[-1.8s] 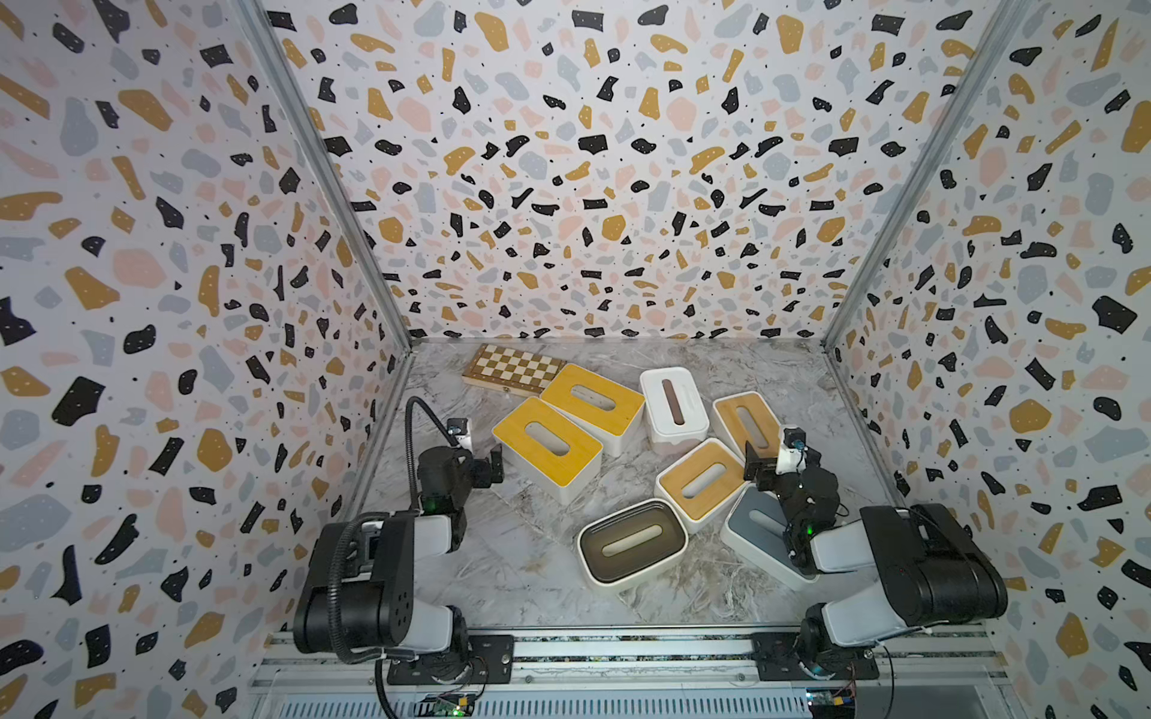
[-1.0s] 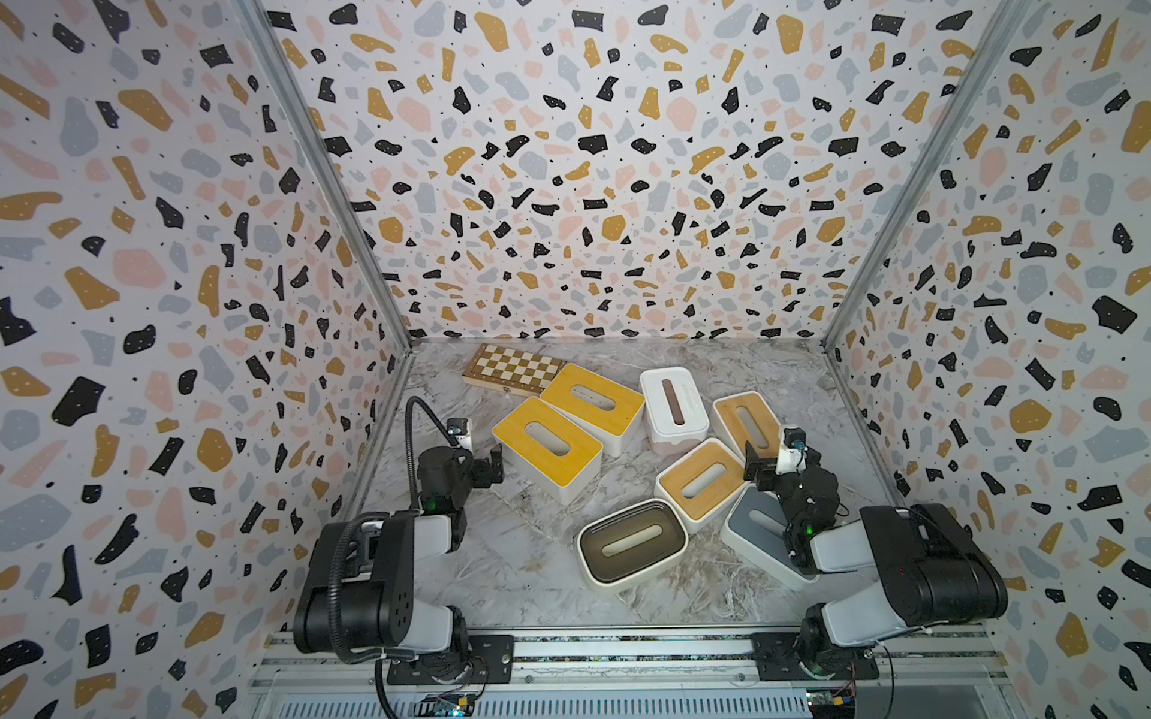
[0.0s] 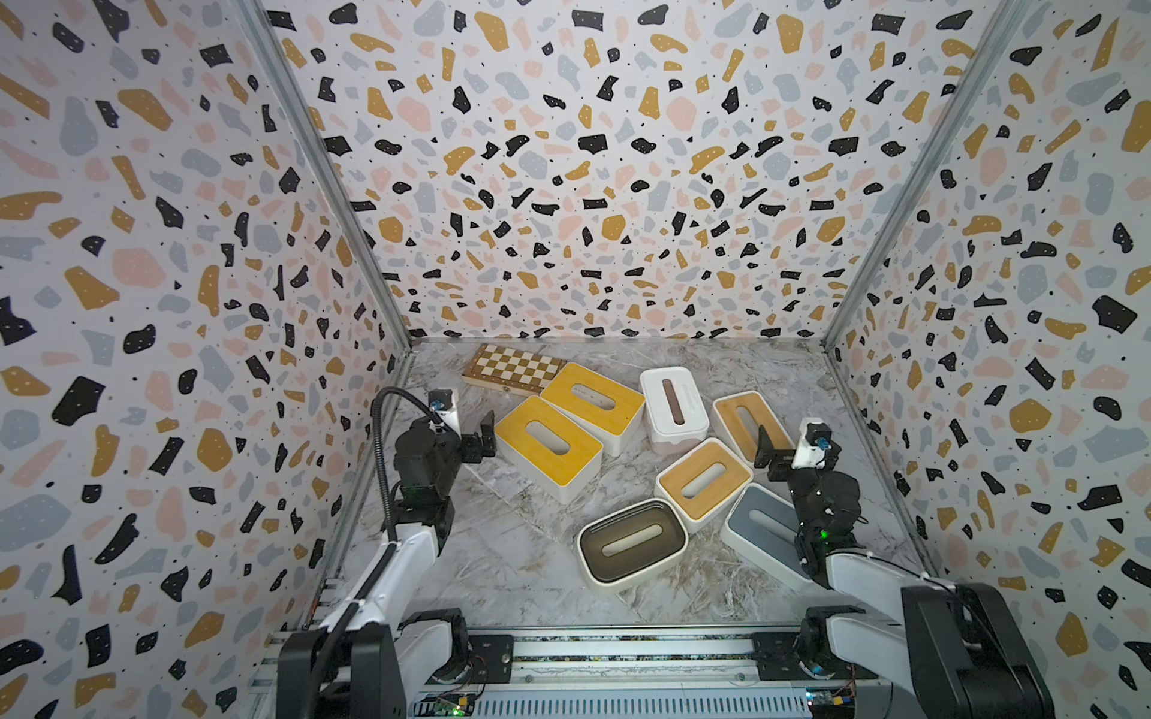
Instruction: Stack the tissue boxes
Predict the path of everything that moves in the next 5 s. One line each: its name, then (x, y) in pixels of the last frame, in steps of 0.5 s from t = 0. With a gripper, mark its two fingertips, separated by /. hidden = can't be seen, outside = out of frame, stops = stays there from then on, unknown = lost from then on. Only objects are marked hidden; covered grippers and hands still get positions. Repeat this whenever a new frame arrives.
yellow-lid tissue box: (549, 448) (549, 448) (549, 448) (549, 448) (551, 453) (559, 464) (567, 470) stops
robot's left gripper: (443, 413)/(491, 415) (413, 414)/(456, 389) (455, 418)/(492, 395) (496, 416)/(527, 395) (504, 427)/(534, 405) (506, 460)/(535, 435) (515, 474)/(544, 448) (493, 422)/(528, 399) (514, 391)/(544, 372) (542, 392)/(570, 375) (551, 399)/(578, 383)
robot's right gripper: (764, 428)/(812, 429) (744, 407)/(778, 422) (608, 459)/(642, 467) (571, 460)/(607, 473) (583, 450)/(618, 466) (580, 445)/(615, 459) (588, 440)/(624, 452) (626, 401)/(659, 419) (608, 399)/(643, 419) (605, 403)/(641, 421) (616, 404)/(650, 418)

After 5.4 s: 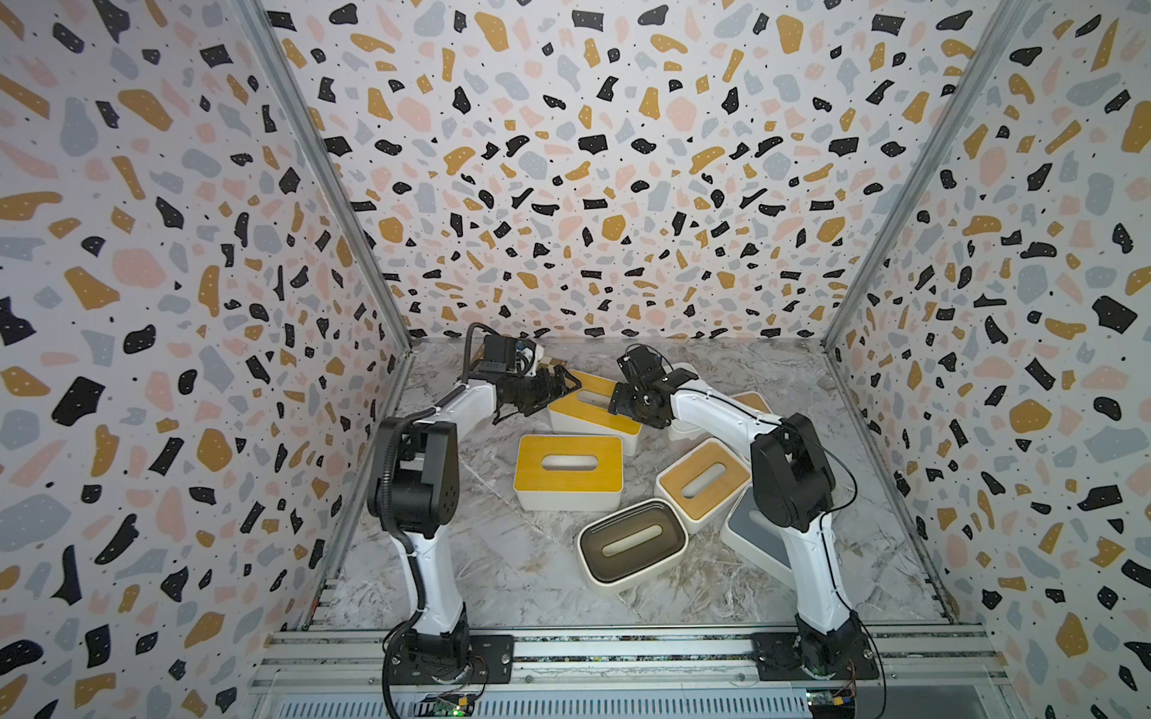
yellow-lid tissue box: (595, 408) (598, 409) (601, 410) (601, 410) (603, 403) (596, 397) (578, 417) (571, 447) stops
robot's left gripper: (555, 400)/(582, 385) (557, 403)/(585, 388) (559, 389)/(586, 373) (548, 383)/(580, 369) (525, 389)/(559, 372) (514, 393)/(550, 376) (485, 420)/(527, 403) (490, 457)/(530, 437) (491, 457)/(531, 436) (494, 455)/(534, 435) (510, 444)/(546, 426)
robot's right gripper: (615, 405)/(646, 416) (617, 405)/(645, 413) (621, 402)/(648, 409) (621, 402)/(647, 409) (624, 397)/(649, 403) (623, 381)/(650, 386) (600, 405)/(629, 406) (594, 435)/(625, 434) (586, 431)/(624, 433) (594, 434)/(639, 439) (599, 424)/(633, 434)

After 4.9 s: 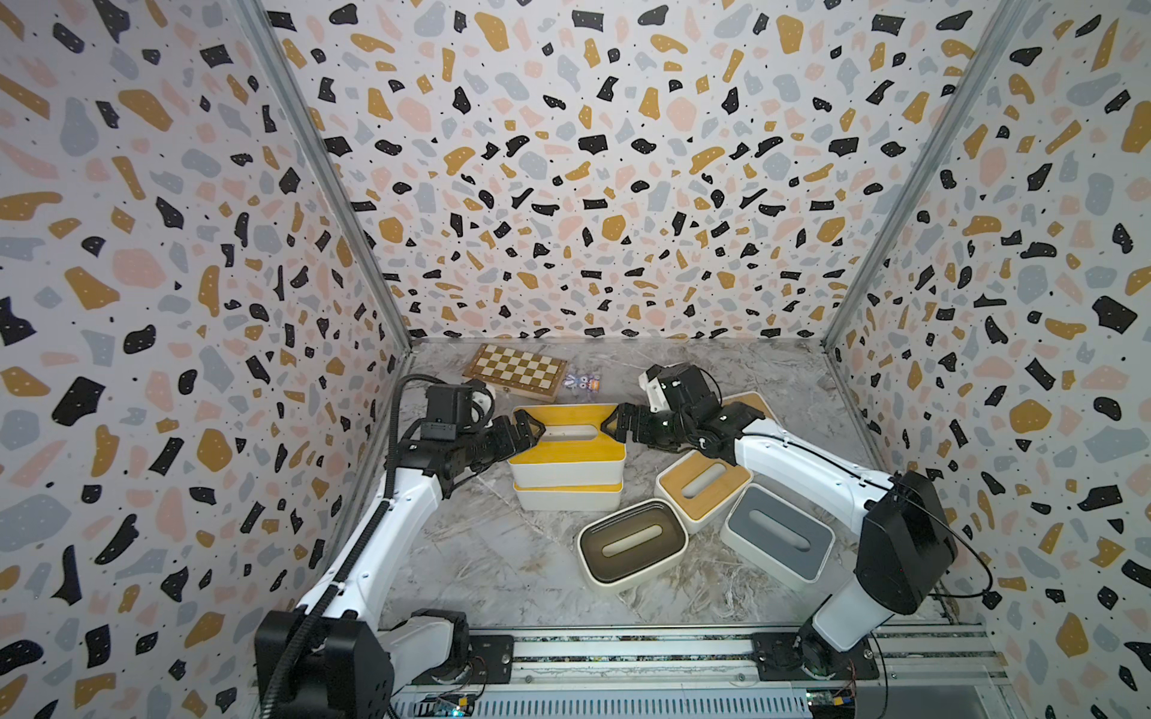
robot's left gripper: (506, 447)/(543, 428) (515, 450)/(549, 432) (516, 453)/(549, 434) (515, 452)/(549, 432) (514, 448)/(548, 430) (515, 444)/(549, 425) (514, 442)/(549, 423) (501, 433)/(539, 414) (489, 410)/(530, 393) (519, 402)/(561, 390) (550, 408)/(592, 402)
robot's right gripper: (603, 426)/(638, 435) (588, 433)/(621, 444) (590, 438)/(624, 450) (588, 436)/(622, 449) (589, 436)/(623, 448) (589, 435)/(623, 448) (588, 433)/(622, 447) (599, 428)/(633, 443) (662, 398)/(698, 418) (764, 410)/(799, 442) (756, 433)/(783, 465)

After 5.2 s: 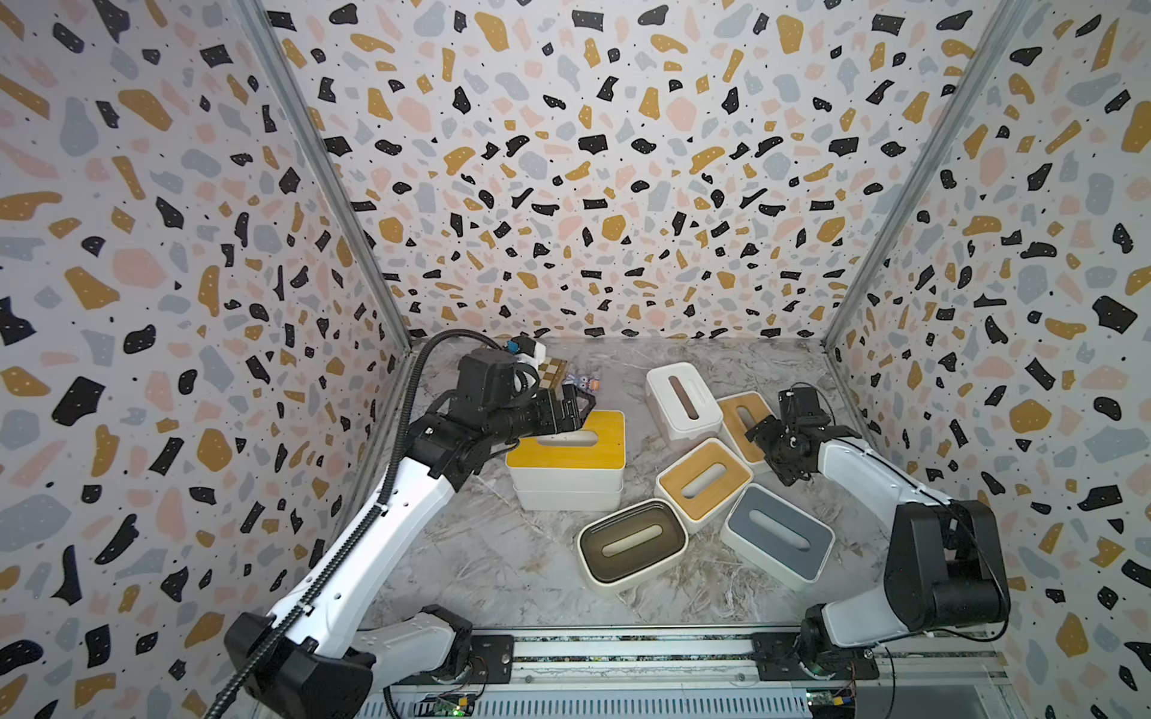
robot's left gripper: (551, 407)/(594, 401) (551, 405)/(594, 400) (552, 406)/(595, 400) (550, 405)/(594, 399) (549, 404)/(592, 399) (549, 403)/(593, 397) (568, 405)/(611, 401) (612, 407)/(657, 409) stops
robot's right gripper: (755, 437)/(779, 468) (759, 442)/(778, 469) (761, 441)/(775, 461) (766, 436)/(777, 451) (782, 433)/(793, 445) (789, 423)/(803, 438) (770, 429)/(796, 451) (763, 422)/(793, 437) (763, 420)/(806, 426) (745, 408)/(781, 399) (742, 412)/(769, 403)

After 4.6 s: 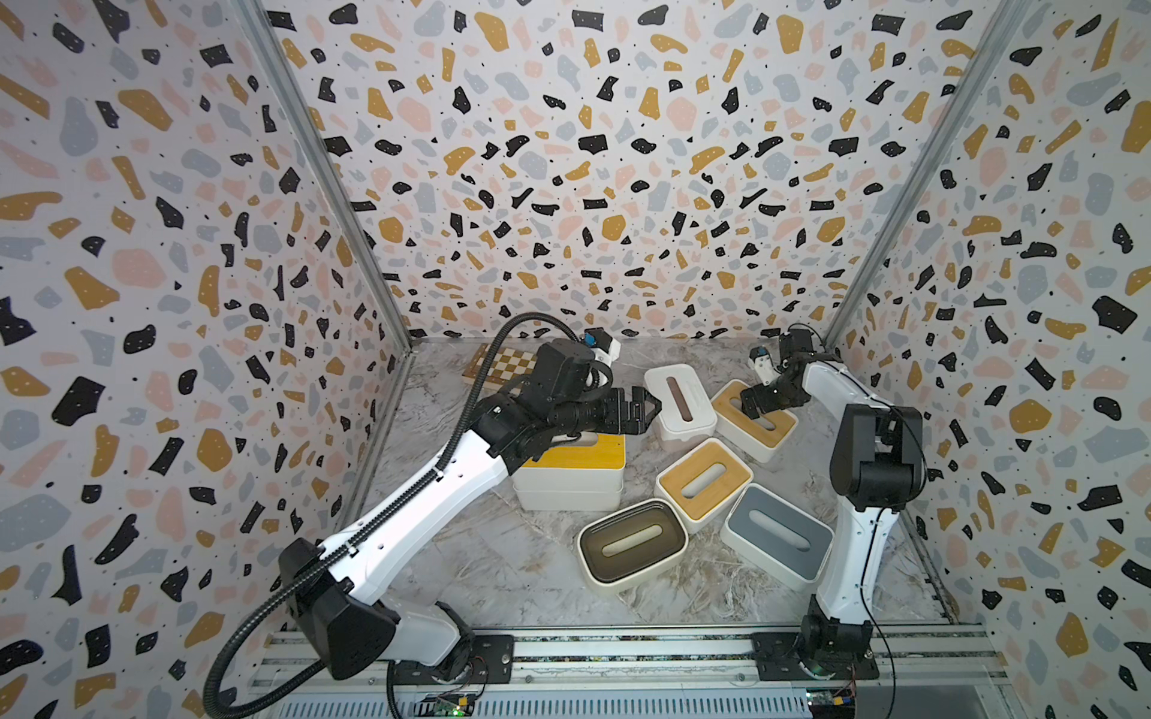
bamboo-lid tissue box: (754, 421) (754, 421) (750, 415) (764, 384) (733, 348) (649, 367) (594, 408) (586, 417) (583, 424) stops
robot's left gripper: (615, 404)/(660, 407) (615, 403)/(661, 406) (613, 404)/(659, 407) (603, 397)/(651, 402) (553, 387)/(607, 395) (477, 401)/(537, 402) (471, 414)/(529, 408) (480, 419)/(533, 409) (482, 419)/(535, 407) (479, 410)/(527, 394) (516, 403)/(557, 388)
robot's right gripper: (743, 411)/(778, 400) (743, 412)/(767, 404) (749, 411)/(766, 407) (764, 393)/(782, 392) (756, 334)/(775, 332) (633, 367)/(647, 354) (591, 399)/(604, 382) (581, 410)/(592, 393) (572, 418)/(589, 391) (627, 370)/(662, 349) (623, 424)/(650, 429)

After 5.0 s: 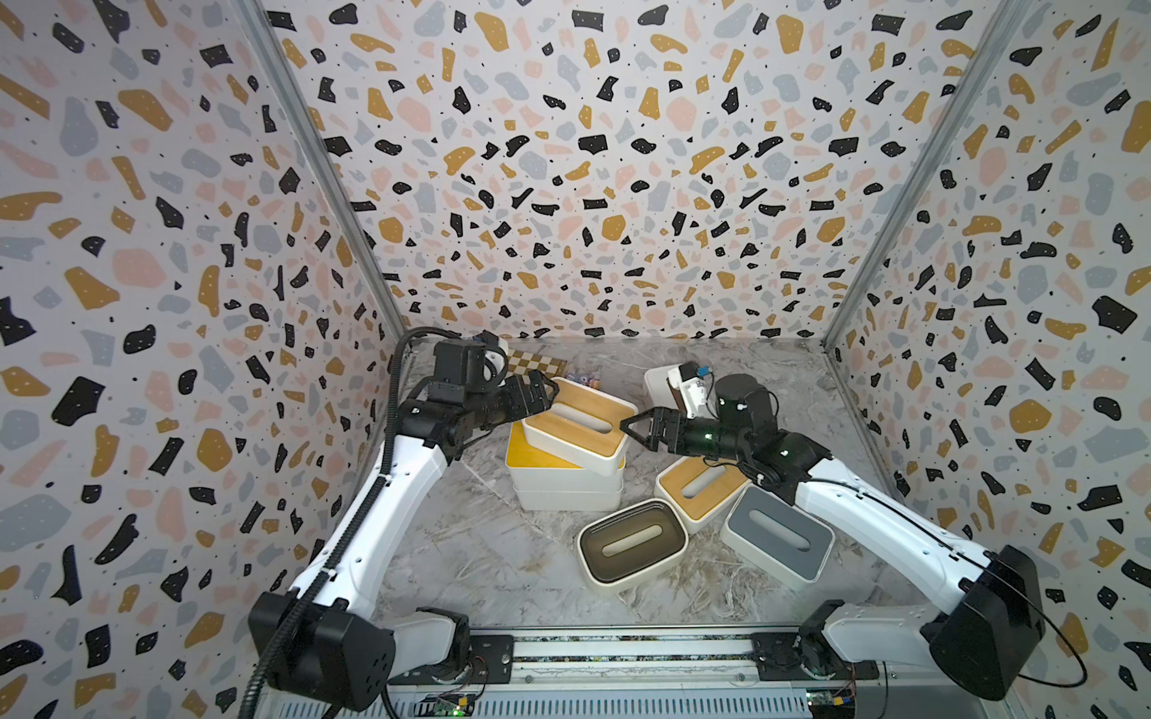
robot's left gripper: (516, 403)/(557, 388) (526, 415)/(563, 402) (519, 428)/(556, 412) (516, 425)/(555, 408) (515, 421)/(553, 403) (517, 419)/(555, 401) (497, 412)/(539, 394) (484, 427)/(530, 414) (488, 435)/(533, 425) stops
robot's right gripper: (623, 424)/(650, 429) (598, 419)/(626, 429) (591, 408)/(619, 418) (589, 415)/(617, 427) (592, 418)/(620, 431) (588, 421)/(616, 434) (636, 408)/(669, 422) (676, 435)/(714, 452) (672, 459)/(708, 478) (665, 459)/(699, 478) (671, 459)/(695, 472)

